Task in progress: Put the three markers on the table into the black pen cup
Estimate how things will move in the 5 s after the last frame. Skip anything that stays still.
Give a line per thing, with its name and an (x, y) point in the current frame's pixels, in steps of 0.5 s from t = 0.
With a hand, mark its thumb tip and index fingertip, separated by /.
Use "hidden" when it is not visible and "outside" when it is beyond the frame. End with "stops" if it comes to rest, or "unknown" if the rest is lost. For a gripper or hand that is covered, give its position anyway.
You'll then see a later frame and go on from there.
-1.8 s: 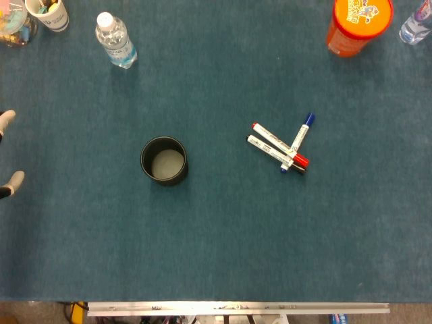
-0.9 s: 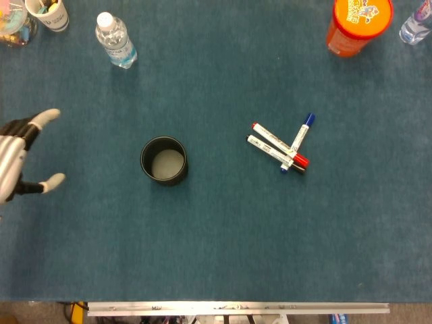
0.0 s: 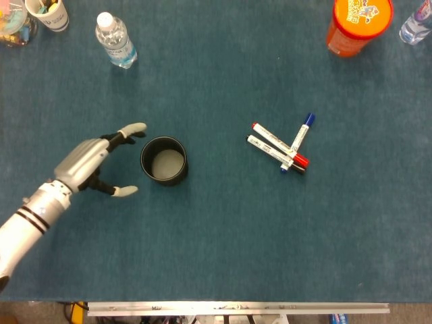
black pen cup: (165, 161) (165, 161) (167, 161) (171, 157) (170, 157) (174, 157) (171, 156) (167, 155) (165, 154) (166, 152) (178, 151)
blue-capped marker: (298, 143) (298, 143) (298, 143) (298, 143) (298, 143) (298, 143) (298, 143) (298, 143) (297, 142) (301, 131) (313, 115)
left robot hand: (137, 188)/(145, 126) (159, 187)/(170, 126) (168, 185)/(179, 134) (175, 180)/(182, 134) (173, 182)/(184, 134) (177, 183)/(189, 133) (174, 182)/(185, 132) (171, 182)/(182, 131) (170, 181)/(180, 130) (170, 179)/(180, 128) (181, 178)/(193, 128)
right robot hand: outside outside outside outside (396, 155)/(385, 111) (349, 151)/(336, 125) (323, 139)/(312, 122) (311, 132)/(300, 119) (309, 130)/(300, 121) (313, 122)/(305, 114) (329, 105)/(322, 98)

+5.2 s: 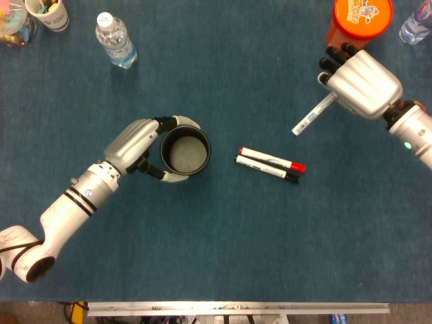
black pen cup: (186, 151) (205, 149) (217, 145) (223, 139) (222, 134) (201, 128) (186, 134) (192, 140) (193, 141) (190, 140) (188, 140)
blue-capped marker: (320, 109) (296, 97) (261, 101) (238, 115) (222, 126) (202, 123) (191, 129) (197, 134) (199, 136) (196, 135) (193, 134)
left robot hand: (188, 178)/(200, 128) (204, 175)/(218, 128) (216, 170)/(228, 123) (222, 166)/(233, 117) (222, 159)/(230, 110) (201, 154)/(209, 103) (187, 162)/(197, 109) (192, 167)/(203, 113) (194, 169)/(205, 115) (191, 168)/(203, 114) (189, 167)/(200, 113)
right robot hand: (337, 98)/(331, 90) (313, 86)/(306, 79) (274, 88)/(267, 79) (244, 106)/(236, 98) (234, 112)/(195, 82) (290, 120)/(246, 82) (323, 151)/(287, 117) (320, 171)/(289, 139) (307, 174)/(278, 142) (299, 173)/(271, 142) (298, 165)/(273, 132)

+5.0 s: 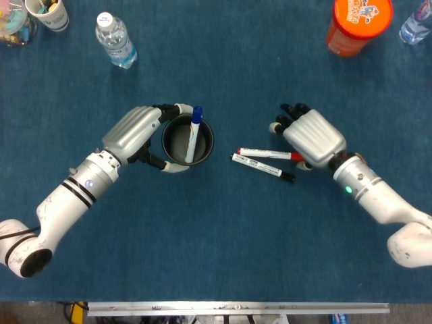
black pen cup: (188, 140) (184, 138) (184, 138) (182, 137) (180, 136) (178, 135) (178, 135) (183, 135) (192, 133) (198, 127) (201, 125)
blue-capped marker: (193, 134) (189, 132) (190, 132) (188, 132) (185, 131) (184, 130) (184, 129) (188, 130) (198, 127) (204, 120) (206, 113)
red-capped marker: (271, 155) (269, 134) (269, 131) (269, 130) (269, 130) (269, 129) (268, 125) (262, 113) (243, 103) (216, 103) (202, 112)
left robot hand: (189, 167)/(200, 113) (185, 165)/(195, 111) (185, 165)/(195, 111) (183, 165)/(194, 111) (181, 164)/(191, 110) (180, 163)/(191, 110) (180, 163)/(191, 110) (185, 163)/(196, 110) (194, 160)/(204, 107) (201, 153)/(209, 101) (203, 148)/(209, 96)
right robot hand: (298, 165)/(273, 131) (289, 142)/(268, 111) (268, 137)/(257, 117) (254, 138)/(248, 126) (250, 138)/(244, 127) (248, 138)/(243, 128) (248, 136)/(244, 128) (247, 122)/(245, 113) (232, 110)/(231, 98) (209, 111)/(209, 97) (195, 120)/(193, 107)

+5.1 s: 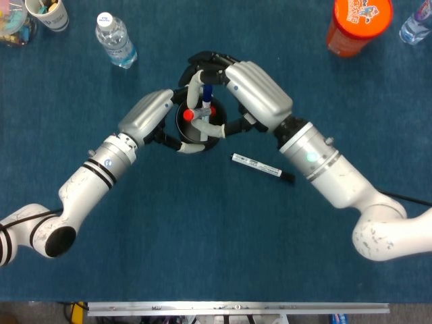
black pen cup: (201, 124) (194, 117) (175, 114) (181, 122) (181, 125) (178, 125) (179, 127) (177, 126) (175, 125) stops
blue-capped marker: (206, 112) (191, 109) (178, 107) (183, 116) (183, 119) (181, 119) (182, 121) (180, 119) (178, 119) stops
red-capped marker: (200, 113) (191, 126) (178, 125) (183, 134) (183, 137) (180, 137) (181, 139) (180, 137) (177, 136) stops
left robot hand: (204, 147)/(209, 96) (197, 143)/(203, 90) (180, 140)/(185, 86) (183, 149)/(191, 95) (183, 153)/(192, 99) (181, 153)/(189, 99) (182, 154)/(190, 100) (180, 153)/(188, 99) (178, 152)/(186, 98) stops
right robot hand: (193, 122)/(191, 108) (202, 132)/(184, 86) (288, 151)/(279, 122) (282, 173)/(274, 152) (264, 172)/(259, 158) (252, 171)/(245, 151) (247, 175)/(244, 153) (242, 171)/(238, 153) (239, 171)/(236, 155) (239, 172)/(236, 158) (239, 172)/(236, 159)

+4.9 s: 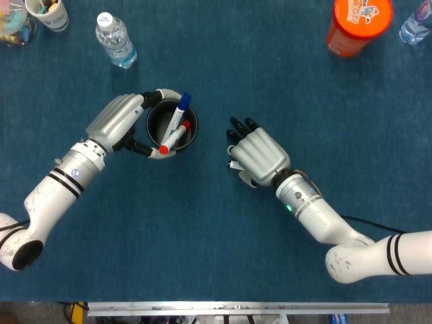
black pen cup: (172, 126) (172, 125) (174, 125) (183, 127) (195, 129) (200, 129) (198, 128) (194, 130) (189, 138) (184, 144) (180, 145)
blue-capped marker: (175, 119) (175, 119) (178, 119) (186, 121) (199, 122) (204, 123) (202, 122) (200, 124) (195, 132) (190, 138) (188, 140)
red-capped marker: (175, 137) (175, 137) (177, 136) (186, 138) (198, 138) (204, 138) (203, 138) (200, 141) (194, 150) (189, 155) (188, 154)
black-capped marker: (261, 169) (260, 165) (260, 149) (246, 126) (212, 115) (185, 117) (187, 124) (186, 135) (181, 145) (177, 151) (174, 150)
left robot hand: (175, 153)/(183, 99) (176, 152)/(183, 98) (178, 152)/(185, 98) (186, 153)/(194, 99) (198, 154)/(205, 100) (203, 155)/(211, 101) (202, 154)/(210, 100) (196, 156)/(207, 104) (189, 164)/(200, 116) (185, 169)/(194, 121) (181, 170)/(192, 111)
right robot hand: (240, 172)/(236, 159) (239, 169)/(238, 157) (243, 156)/(242, 145) (232, 135)/(231, 124) (199, 123)/(198, 110) (172, 125)/(169, 105) (171, 136)/(156, 88) (219, 112)/(200, 54) (283, 110)/(268, 55) (305, 107)/(295, 51) (314, 101)/(306, 46)

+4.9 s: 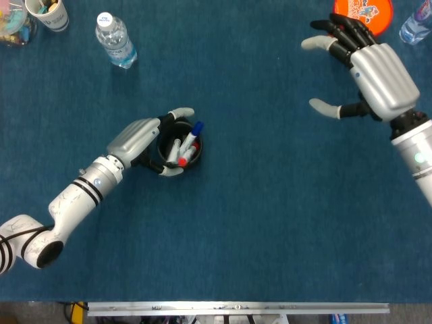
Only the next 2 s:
left robot hand: (182, 170)/(193, 112) (176, 170)/(189, 105) (130, 144)/(134, 74) (82, 148)/(71, 77) (54, 150)/(34, 79)
right robot hand: (311, 101)/(302, 46) (328, 102)/(321, 45) (376, 117)/(367, 73) (406, 136)/(405, 94) (425, 148)/(428, 106)

